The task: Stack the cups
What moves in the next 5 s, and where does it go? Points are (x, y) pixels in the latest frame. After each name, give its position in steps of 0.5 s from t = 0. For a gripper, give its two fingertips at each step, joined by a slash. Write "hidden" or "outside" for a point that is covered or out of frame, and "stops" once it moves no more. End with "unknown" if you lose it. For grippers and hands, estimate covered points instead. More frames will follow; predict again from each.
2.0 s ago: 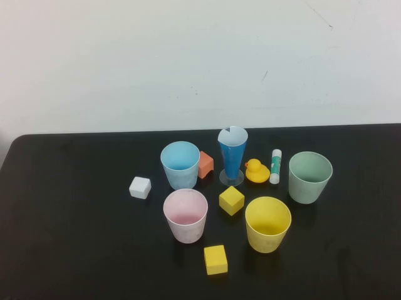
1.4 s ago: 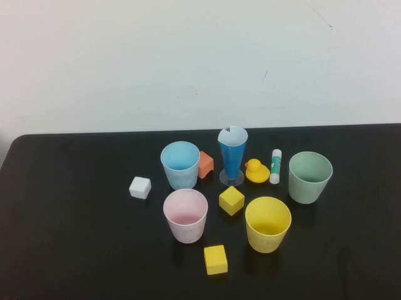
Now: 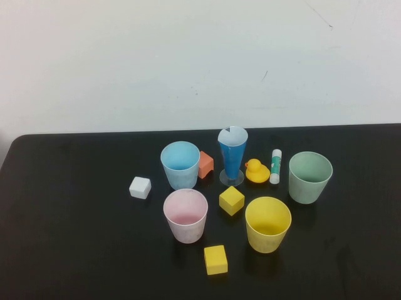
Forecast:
pink cup: (185, 216) (185, 216) (185, 216) (185, 216) (185, 214) (181, 190) (178, 137) (179, 159) stops
green cup: (310, 177) (310, 177) (310, 177) (310, 177) (310, 177) (310, 177) (310, 177) (310, 177) (310, 177) (307, 176) (299, 174)
robot's left gripper: outside outside (92, 214)/(92, 214) (153, 193)/(165, 200) (166, 200)/(183, 208) (168, 167)/(168, 167) (166, 133)/(167, 134) (166, 107)/(171, 109) outside (54, 126)/(55, 126) (13, 191)/(13, 191)
robot's right gripper: outside outside outside outside outside outside outside outside outside (343, 161)/(357, 151) (319, 171)/(327, 166)

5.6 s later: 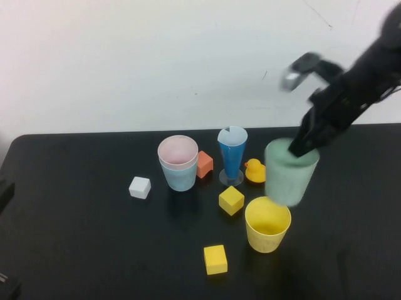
green cup: (290, 171) (277, 195) (263, 219) (265, 229) (209, 161) (190, 137) (177, 149) (183, 149) (180, 150) stops
yellow cup: (268, 224) (265, 228) (263, 233) (264, 236) (205, 169) (187, 144) (177, 154) (183, 154) (180, 155) stops
robot's left gripper: (8, 185)/(8, 185) (11, 200)/(11, 200) (11, 199)/(11, 200) (11, 199)/(11, 200) (6, 199)/(7, 199) outside outside outside outside outside (14, 289)/(14, 290)
robot's right gripper: (293, 153)/(293, 152) (265, 179)/(265, 178) (267, 201)/(268, 200) (268, 232)/(273, 223) (209, 154)/(210, 152) (192, 129)/(193, 127) (188, 131)/(193, 123) (225, 40)/(226, 38) outside outside outside

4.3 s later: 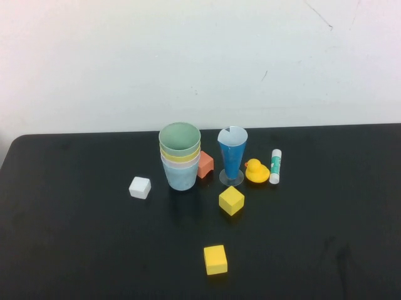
robot's left gripper: outside (3, 287)/(3, 287) (21, 298)/(21, 298) outside outside stops

